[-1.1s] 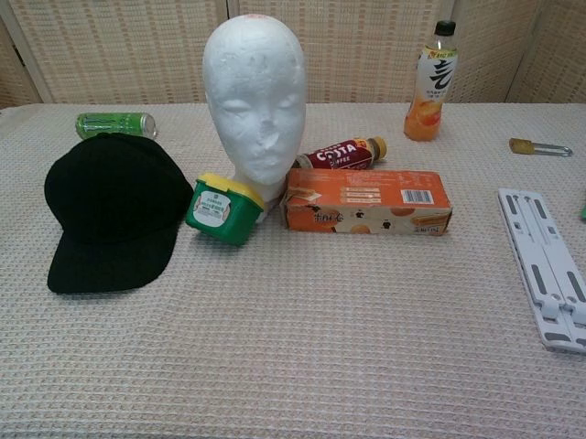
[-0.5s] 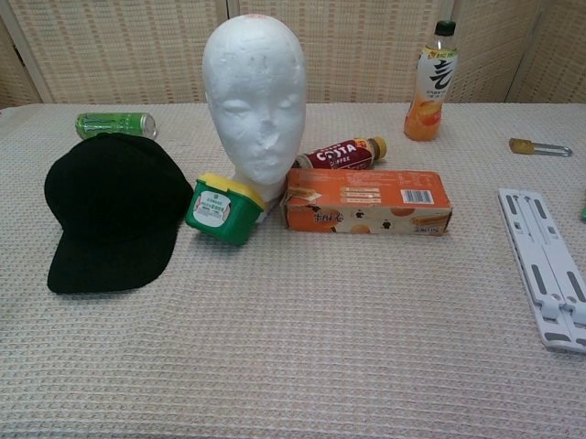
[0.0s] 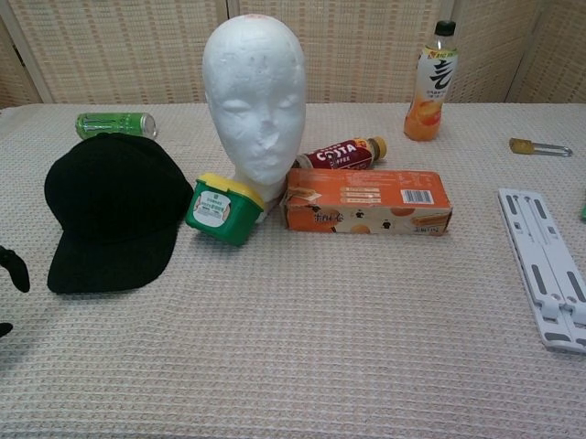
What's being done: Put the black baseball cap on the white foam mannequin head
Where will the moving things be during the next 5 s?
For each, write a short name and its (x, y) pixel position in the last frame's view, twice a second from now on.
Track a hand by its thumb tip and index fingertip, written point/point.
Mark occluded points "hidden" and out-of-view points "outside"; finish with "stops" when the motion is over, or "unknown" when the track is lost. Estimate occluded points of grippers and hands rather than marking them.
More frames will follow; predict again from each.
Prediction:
black baseball cap: (115, 209) (115, 209) (115, 209) (118, 196) (119, 170) (117, 119) (115, 44) (233, 0) (264, 29) (259, 70) (256, 71)
robot hand: (10, 327)/(25, 288) (74, 309)/(84, 263) (91, 305)/(99, 268) (81, 272)/(90, 245) (67, 223)/(73, 202) (51, 143)/(49, 121) (30, 45)/(25, 18) (145, 0)/(151, 0) (190, 76)/(208, 29) (176, 152)/(195, 64) (92, 187)/(105, 36)

